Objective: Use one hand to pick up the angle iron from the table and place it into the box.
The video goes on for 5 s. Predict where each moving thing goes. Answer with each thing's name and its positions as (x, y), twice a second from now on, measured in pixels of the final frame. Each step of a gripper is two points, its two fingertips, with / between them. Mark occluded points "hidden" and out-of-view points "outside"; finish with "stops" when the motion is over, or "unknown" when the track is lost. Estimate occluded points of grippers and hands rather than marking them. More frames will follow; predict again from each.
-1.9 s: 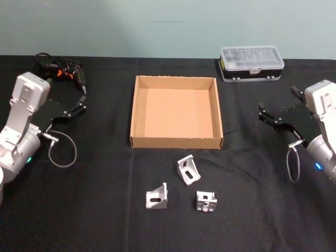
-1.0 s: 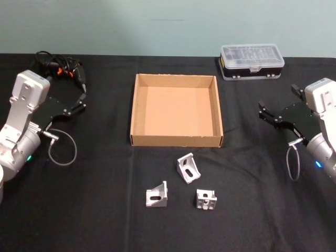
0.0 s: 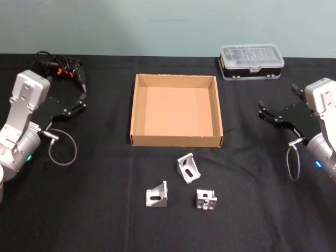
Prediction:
robot's right gripper: (261, 105)/(292, 89) (263, 88)/(295, 72) (260, 79)/(289, 59) (237, 124)/(255, 92) (222, 176)/(229, 139) (217, 206)/(219, 167) (214, 223)/(213, 184) (210, 221)/(209, 183) (203, 224)/(203, 186) (204, 222)/(204, 189) (205, 213)/(205, 198)

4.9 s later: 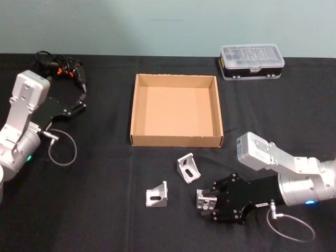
silver metal angle bracket: (206, 200) (206, 194) (205, 173) (199, 109) (192, 97) (188, 112) (187, 118) stops
robot's right gripper: (205, 215)/(205, 196) (207, 205)/(207, 201) (203, 181)/(203, 177) (200, 97)/(202, 94) (188, 101)/(189, 98) (185, 112)/(187, 108) (186, 107)/(195, 91) (195, 107)/(210, 75) (191, 159)/(198, 121) (177, 202)/(178, 163) (168, 210)/(170, 173)

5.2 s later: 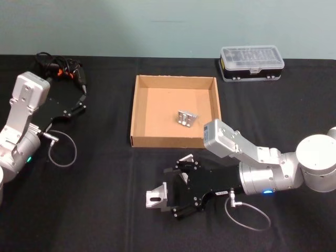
silver metal angle bracket: (157, 197) (157, 197) (157, 197) (158, 194) (154, 186) (155, 155) (155, 124) (155, 109) (156, 124) (156, 128) (156, 128)
robot's right gripper: (165, 210)/(167, 173) (159, 211)/(161, 175) (159, 211)/(162, 176) (158, 202)/(161, 181) (156, 192)/(158, 176) (166, 117)/(172, 103) (161, 104)/(168, 92) (154, 115)/(160, 102) (154, 122)/(162, 105) (158, 111)/(174, 84) (176, 106)/(199, 80)

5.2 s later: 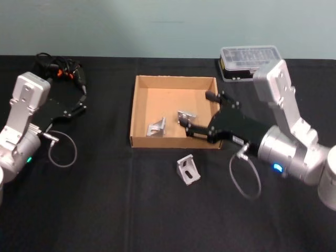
silver metal angle bracket: (188, 169) (188, 169) (188, 169) (188, 169) (189, 168) (190, 166) (191, 165) (195, 141) (200, 113) (196, 89) (178, 85)
robot's right gripper: (181, 120)/(206, 95) (185, 153)/(210, 128) (182, 171)/(205, 147) (178, 174)/(201, 150) (173, 173)/(196, 151) (173, 170)/(194, 151) (179, 166)/(191, 155) (178, 159)/(189, 148) (185, 114)/(197, 104) (189, 86)/(201, 77) (168, 84)/(179, 75)

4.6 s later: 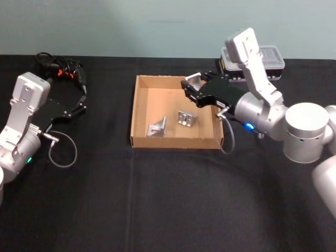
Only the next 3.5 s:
silver metal angle bracket: (195, 84) (174, 85) (166, 86) (158, 91) stops
robot's right gripper: (184, 84)/(196, 75) (165, 86)/(175, 77) (157, 88)/(168, 80) (153, 93)/(170, 79) (160, 80)/(184, 62) (224, 71)/(253, 59) (249, 88)/(279, 78) (248, 86)/(279, 76)

